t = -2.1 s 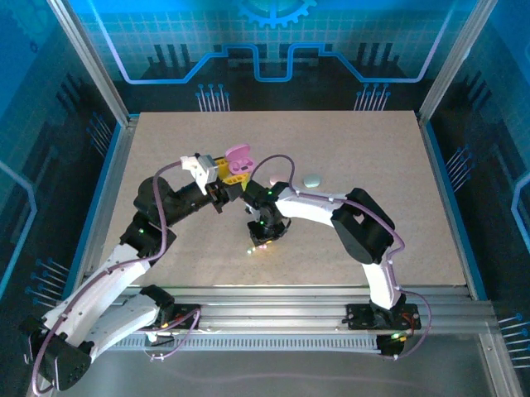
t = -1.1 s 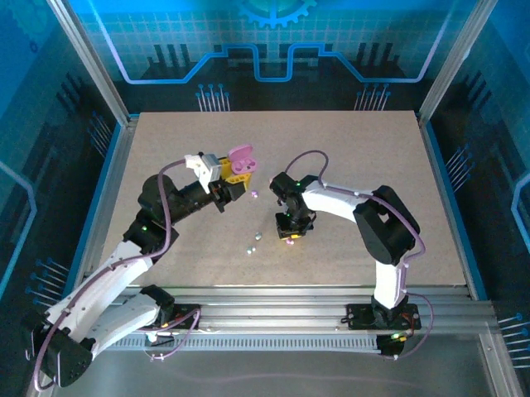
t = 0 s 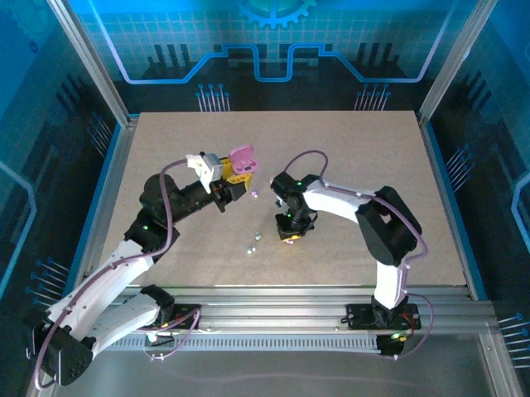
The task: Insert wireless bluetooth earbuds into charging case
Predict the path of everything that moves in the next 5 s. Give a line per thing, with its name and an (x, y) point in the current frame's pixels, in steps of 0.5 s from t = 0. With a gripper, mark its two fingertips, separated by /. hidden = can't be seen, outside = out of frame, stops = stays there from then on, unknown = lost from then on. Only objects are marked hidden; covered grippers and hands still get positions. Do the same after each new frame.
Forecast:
purple earbud: (290, 241) (279, 209) (282, 215) (288, 230) (293, 241) (293, 241) (292, 241) (292, 240) (292, 241) (293, 242) (289, 226)
robot's left gripper: (242, 162)/(249, 172) (249, 164)/(256, 173) (251, 169)/(258, 178) (247, 168)/(255, 176) stops
robot's right gripper: (284, 238)/(290, 237) (274, 198)/(276, 201) (274, 194)/(275, 197) (291, 202)/(296, 204) (291, 236)/(304, 237) (286, 239)/(298, 242) (285, 238)/(296, 240) (283, 234)/(292, 236) (284, 238)/(292, 237) (287, 240)/(293, 238) (284, 223)/(288, 223)

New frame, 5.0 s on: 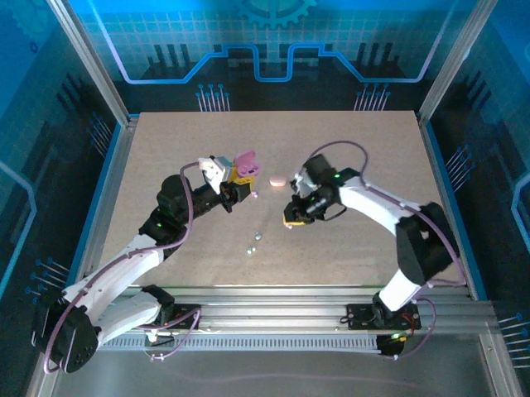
purple charging case: (246, 165) (256, 171) (270, 179) (274, 182) (274, 180) (274, 179) (274, 179) (274, 179) (268, 173) (248, 168) (238, 165)
purple earbud: (289, 226) (290, 192) (288, 184) (285, 183) (283, 182) (281, 182) (280, 182) (280, 182) (274, 175) (255, 170) (244, 167)
robot's left gripper: (245, 167)/(252, 175) (253, 172)/(260, 180) (271, 180)/(276, 190) (274, 182)/(278, 192) (274, 180)/(278, 190) (274, 179)/(278, 189) (274, 178)/(278, 188) (273, 178)/(278, 188) (270, 173)/(275, 183) (240, 165)/(249, 174) (235, 166)/(243, 176)
robot's right gripper: (284, 221)/(288, 222) (287, 184)/(288, 186) (287, 176)/(288, 178) (283, 175)/(284, 176) (282, 175)/(283, 176) (279, 175)/(281, 176) (278, 174)/(281, 175) (279, 172)/(284, 175) (283, 167)/(290, 169) (291, 168)/(299, 171) (252, 180)/(261, 181)

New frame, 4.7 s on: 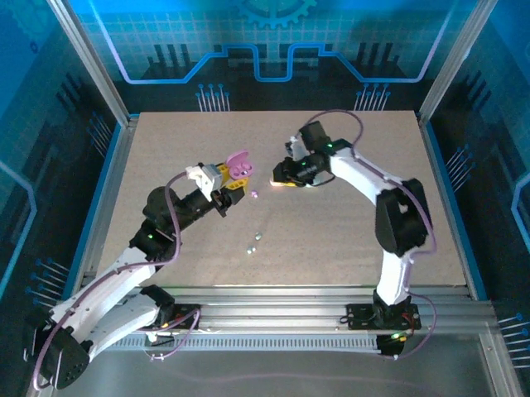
purple charging case: (239, 166) (237, 165) (238, 166) (239, 167) (240, 167) (243, 167) (254, 167) (265, 168) (270, 168) stops
purple earbud: (246, 168) (243, 167) (243, 169) (244, 169) (246, 169) (249, 169) (260, 169) (271, 169) hidden hidden hidden
purple earbud: (254, 194) (254, 194) (254, 194) (254, 195) (254, 197) (256, 199) (267, 189) (279, 179) hidden hidden hidden
robot's left gripper: (237, 166)/(246, 175) (234, 165)/(243, 174) (236, 166)/(244, 176) (237, 167)/(246, 176) (237, 167)/(246, 176) (240, 167)/(248, 177) (247, 166)/(255, 175) (265, 168)/(273, 175) (269, 167)/(277, 176) stops
robot's right gripper: (273, 179)/(281, 182) (248, 182)/(257, 181) (248, 190)/(257, 188) (248, 195)/(255, 193) (248, 195)/(252, 194) (253, 197)/(257, 197) (285, 182)/(289, 182) (292, 166)/(296, 166) (275, 168)/(279, 168) (268, 166)/(272, 167) (268, 168)/(273, 168)

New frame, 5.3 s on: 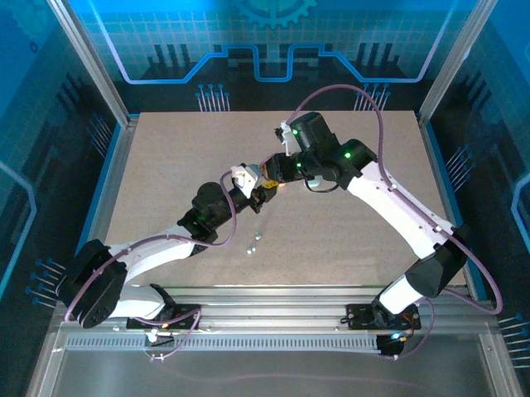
purple charging case: (271, 169) (271, 168) (271, 167) (275, 170) (280, 178) (282, 181) (282, 181) (280, 179) stops
purple earbud: hidden hidden hidden (282, 171) (286, 180) (288, 184) hidden hidden hidden hidden hidden
purple earbud: hidden hidden hidden (272, 175) (277, 182) (278, 185) hidden hidden hidden hidden hidden
robot's left gripper: (270, 168)/(278, 176) (270, 168)/(278, 176) (270, 167)/(278, 175) (272, 168)/(280, 176) (281, 180)/(286, 190) (281, 178)/(286, 189) (279, 177)/(285, 187) (277, 174)/(284, 184) (277, 173)/(284, 183) (277, 173)/(285, 186) (270, 168)/(285, 189)
robot's right gripper: (268, 169)/(273, 169) (266, 169)/(273, 168) (265, 169)/(274, 168) (280, 161)/(290, 160) (285, 146)/(296, 149) (282, 166)/(293, 168) (298, 165)/(310, 170) (279, 174)/(285, 180) stops

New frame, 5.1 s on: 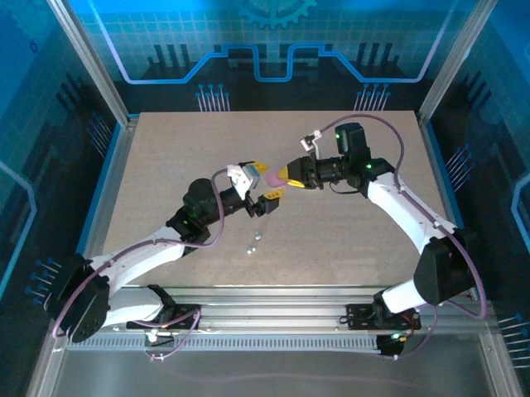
purple charging case: (277, 179) (271, 189) (262, 195) stops
mint green charging case: hidden hidden hidden hidden (312, 180) (312, 180) (311, 184) (310, 189) stops
robot's left gripper: (267, 166)/(283, 187) (232, 160)/(258, 180) (221, 160)/(249, 175) (224, 159)/(251, 174) (229, 161)/(256, 176) (248, 164)/(272, 177) (253, 172)/(277, 181) (254, 175)/(278, 183) (255, 175)/(278, 183) (253, 173)/(277, 181) (250, 170)/(275, 178)
robot's right gripper: (280, 174)/(283, 178) (272, 185)/(276, 189) (257, 190)/(262, 193) (259, 193)/(268, 198) (290, 170)/(302, 175) (301, 167)/(314, 169) (300, 175)/(312, 177) (305, 189)/(319, 190) stops

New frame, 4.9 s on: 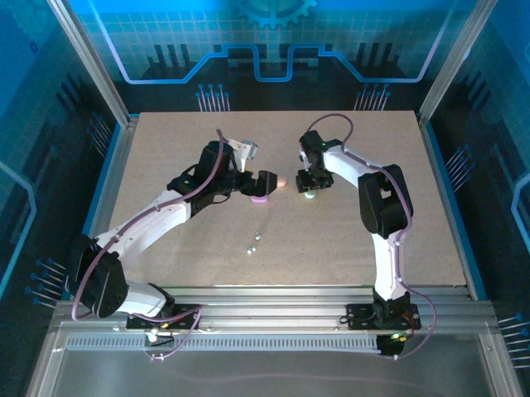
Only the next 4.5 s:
mint green charging case: (310, 191) (312, 191) (308, 183) (301, 181) (298, 181) (297, 181) (297, 181) (298, 177) (296, 173) (291, 171)
robot's left gripper: (250, 170)/(275, 178) (250, 171)/(275, 178) (243, 163)/(264, 165) (261, 160)/(274, 164) (282, 170)/(293, 176) (291, 175)/(299, 179) (293, 177)/(298, 179) (292, 170)/(296, 170) (293, 169)/(296, 169) (283, 173)/(289, 186)
robot's right gripper: (303, 189)/(317, 187) (306, 191)/(317, 190) (304, 178)/(314, 175) (296, 186)/(304, 176) (292, 185)/(299, 174) (290, 184)/(298, 173) (288, 185)/(298, 170) (295, 182)/(306, 167) (295, 178)/(302, 167) (289, 181)/(291, 170)

